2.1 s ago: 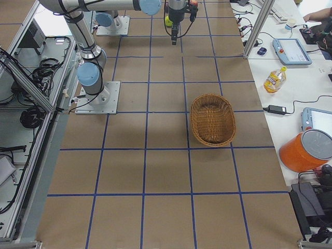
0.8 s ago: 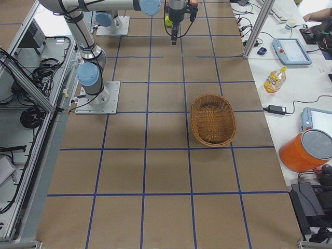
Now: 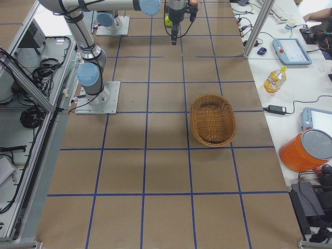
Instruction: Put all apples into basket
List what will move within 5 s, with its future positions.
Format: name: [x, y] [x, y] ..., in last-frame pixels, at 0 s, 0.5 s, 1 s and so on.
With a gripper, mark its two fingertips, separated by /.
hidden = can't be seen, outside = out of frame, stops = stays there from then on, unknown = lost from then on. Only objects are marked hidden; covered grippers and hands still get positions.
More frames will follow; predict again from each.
green apple: [170, 21] [170, 21] [170, 21] [170, 21] [170, 22] [175, 31] [180, 40] [182, 48] [180, 53] stops
robot's left gripper: outside outside/[176, 3] [174, 7]/[172, 13] [170, 14]/[168, 20] [170, 17]/[168, 22] [175, 17]/[175, 22] [182, 29]/[184, 34] [180, 46]/[182, 51] [181, 42]/[184, 49] [186, 19]/[189, 25] outside/[182, 2]
robot's right gripper: [176, 34]/[174, 45] [176, 34]/[174, 45] [176, 34]/[174, 45] [176, 34]/[174, 45] [176, 34]/[174, 45] [176, 34]/[174, 45] [176, 35]/[174, 46] [176, 36]/[174, 46] [175, 41]/[173, 52] [178, 43]/[176, 53] [181, 40]/[179, 49]

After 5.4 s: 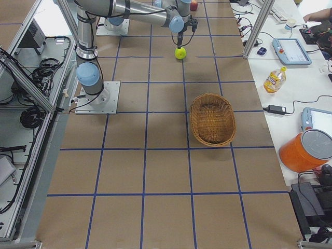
green apple: [180, 53] [180, 53] [182, 55] [190, 60] [197, 64] [202, 93] [204, 110] [205, 120] [206, 129] [206, 133] [207, 133]
dark purple apple: hidden hidden [170, 8] [175, 10] [181, 13] [187, 32] [188, 42] [187, 46] [186, 50] stops
robot's left gripper: outside [170, 0]/[168, 6] [168, 5]/[166, 9] [173, 4]/[171, 9] [179, 10]/[179, 14] [186, 29]/[187, 34] [184, 46]/[185, 52] [184, 45]/[184, 52] [192, 22]/[194, 28] outside/[197, 5] outside
robot's right gripper: [181, 40]/[180, 49] [180, 45]/[180, 53] [180, 49]/[180, 57] [182, 49]/[182, 55] [197, 58]/[196, 65] [203, 88]/[203, 96] [207, 114]/[208, 123] [209, 124]/[210, 133] [208, 121]/[210, 134] [203, 86]/[205, 98] [193, 49]/[196, 60]

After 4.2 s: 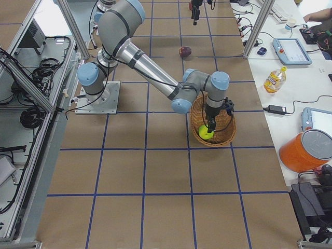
dark purple apple: [185, 52] [185, 52] [185, 52] [185, 52] [185, 52] [185, 52] [188, 51] [196, 58] [208, 84] [209, 100] [210, 115]
red apple: [193, 6] hidden hidden hidden hidden hidden [193, 6] hidden [192, 15] [187, 31] [182, 46]
robot's left gripper: [194, 11]/[196, 17] outside/[197, 2] outside outside outside/[195, 2] outside/[194, 5] [195, 2]/[194, 7] [194, 4]/[194, 8] [195, 12]/[196, 17] [190, 33]/[192, 39] [182, 47]/[184, 53]
robot's right gripper: [207, 114]/[209, 127] [199, 71]/[202, 82] [190, 43]/[192, 53] [185, 40]/[187, 50] [184, 44]/[186, 53] [185, 47]/[186, 57] [185, 48]/[187, 56] [198, 51]/[198, 59] [211, 83]/[211, 93] [214, 112]/[214, 122] [212, 114]/[212, 126]

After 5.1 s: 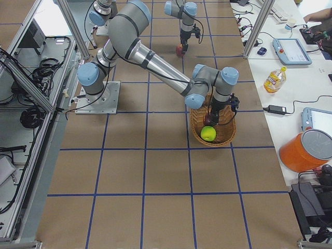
red apple: [181, 50] hidden hidden hidden [181, 53] [181, 53] [186, 56] [194, 60] [201, 64] [206, 80] [210, 101]
robot's left gripper: [181, 48]/[183, 54] [182, 46]/[185, 53] [185, 24]/[188, 30] outside/[177, 5] outside outside stops
robot's right gripper: [213, 114]/[212, 125] [211, 93]/[211, 105] [206, 62]/[205, 72] [194, 43]/[191, 52] [185, 44]/[182, 51] [182, 47]/[180, 54] [182, 49]/[180, 55] [190, 47]/[186, 53] [203, 59]/[200, 66] [208, 78]/[207, 87] [210, 97]/[211, 107]

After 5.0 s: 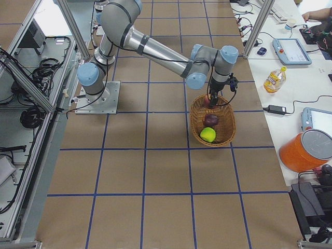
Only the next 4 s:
red apple: [210, 102] [212, 105] [214, 107] stops
robot's right gripper: [210, 97]/[211, 107] [209, 100]/[209, 111] [206, 94]/[206, 105] [195, 62]/[195, 72] [180, 36]/[180, 45] [173, 36]/[172, 45] [171, 40]/[170, 49] [169, 37]/[168, 47] [168, 35]/[166, 45]

